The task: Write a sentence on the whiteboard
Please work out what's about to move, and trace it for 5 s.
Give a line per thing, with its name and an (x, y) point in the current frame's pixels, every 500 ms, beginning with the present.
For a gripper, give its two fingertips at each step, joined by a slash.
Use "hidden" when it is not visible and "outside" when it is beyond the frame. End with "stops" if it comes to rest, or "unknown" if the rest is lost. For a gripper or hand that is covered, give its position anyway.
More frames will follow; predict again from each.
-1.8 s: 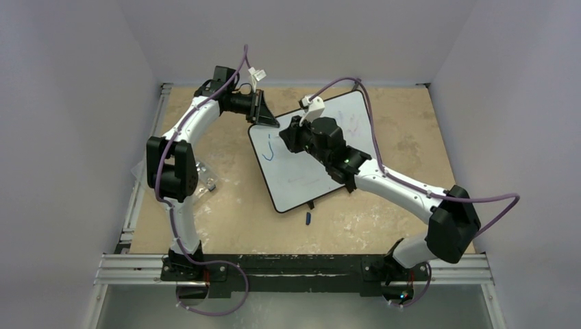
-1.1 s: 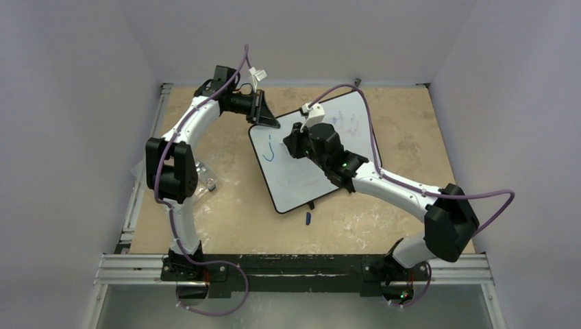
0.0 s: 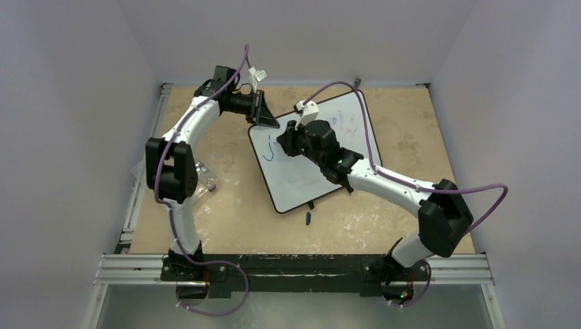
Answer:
white marker pen: (282, 140) (285, 147) (289, 145) (286, 139) (288, 135) (290, 131) (289, 130) (290, 135) (292, 139) (296, 132) (297, 127)
robot's right gripper: (279, 138)/(281, 137) (283, 145)/(284, 144) (286, 142)/(288, 141) (283, 135)/(285, 135) (285, 135)/(287, 134) (288, 128)/(290, 127) (286, 127)/(288, 127) (287, 133)/(289, 132) (289, 136)/(291, 136) (295, 132)/(297, 132) (295, 125)/(297, 124)

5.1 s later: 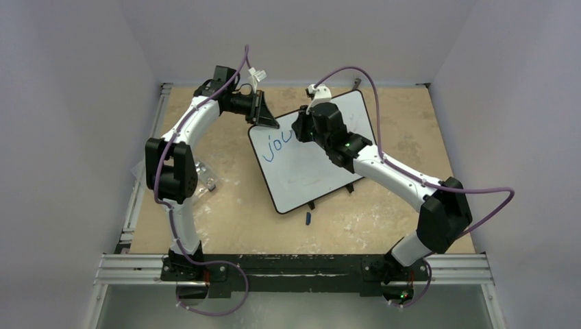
white marker pen: (297, 126) (298, 131) (300, 138) (301, 146) (297, 149) (293, 136) (317, 108) (319, 123) (321, 130) stops
robot's right gripper: (295, 125)/(297, 124) (295, 129)/(297, 129) (297, 137)/(299, 136) (298, 145)/(300, 144) (293, 148)/(295, 147) (289, 134)/(291, 133) (317, 102)/(320, 102) (317, 120)/(319, 119) (318, 127)/(320, 127) (323, 129)/(325, 128) (317, 129)/(319, 129)

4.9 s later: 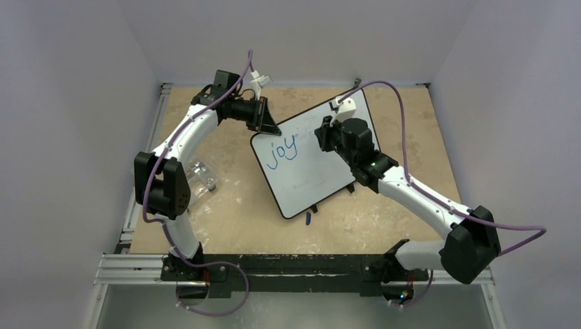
white marker pen: (320, 133) (322, 125) (318, 124) (320, 121) (320, 124) (321, 137) (323, 137) (324, 130) (323, 123) (318, 121) (318, 118)
robot's right gripper: (317, 130)/(319, 129) (320, 123)/(322, 122) (315, 120)/(317, 120) (318, 119)/(320, 118) (317, 122)/(319, 122) (318, 135)/(320, 134) (320, 136)/(322, 136) (321, 127)/(323, 127) (321, 119)/(323, 119) (314, 117)/(316, 117) (316, 115)/(318, 115)

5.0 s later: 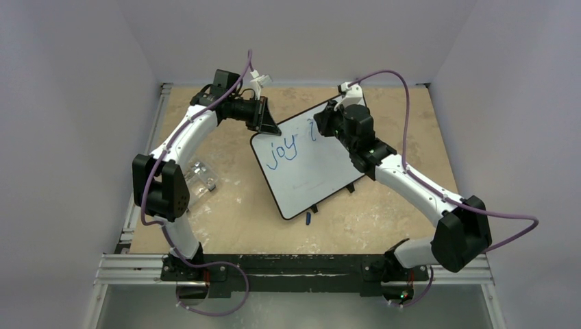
white marker pen: (319, 117) (325, 114) (332, 120) (335, 121) (334, 122) (331, 121) (328, 121) (327, 125) (331, 127) (334, 131) (332, 132)
robot's right gripper: (317, 115)/(319, 115) (322, 111)/(324, 111) (332, 118)/(334, 118) (334, 118)/(336, 118) (333, 120)/(335, 120) (330, 117)/(332, 117) (324, 118)/(326, 118) (324, 123)/(326, 123) (329, 125)/(331, 125) (332, 129)/(334, 129) (330, 131)/(332, 131)

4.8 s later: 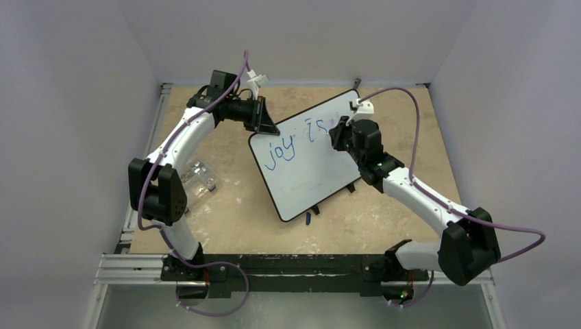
white marker pen: (333, 133) (330, 132) (330, 128) (336, 123) (342, 130) (337, 146) (321, 163) (305, 173) (295, 180) (288, 183) (291, 179)
robot's right gripper: (331, 131)/(333, 131) (327, 132)/(329, 132) (324, 129)/(325, 129) (337, 118)/(339, 118) (342, 125)/(344, 125) (337, 145)/(339, 145) (318, 162)/(320, 161) (301, 173)/(302, 172) (292, 176)/(294, 175) (286, 180)/(288, 178) (289, 176)/(291, 175)

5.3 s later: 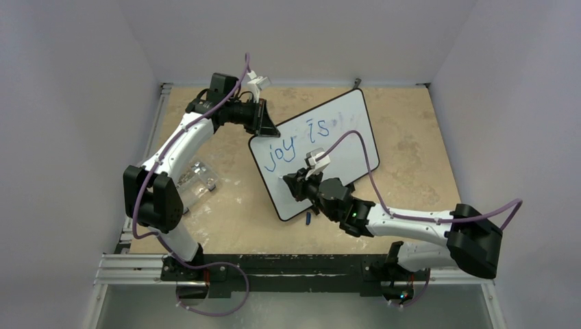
white marker pen: (288, 179) (285, 184) (293, 188) (299, 190) (301, 183) (304, 174) (302, 177) (300, 179) (300, 180) (301, 183) (305, 185)
robot's right gripper: (285, 175)/(287, 175) (282, 180)/(283, 179) (290, 189)/(292, 188) (297, 187)/(299, 187) (299, 180)/(301, 180) (302, 170)/(304, 170) (299, 173)/(301, 173) (297, 177)/(299, 176) (297, 177)/(299, 176) (298, 181)/(300, 180) (302, 183)/(304, 182)

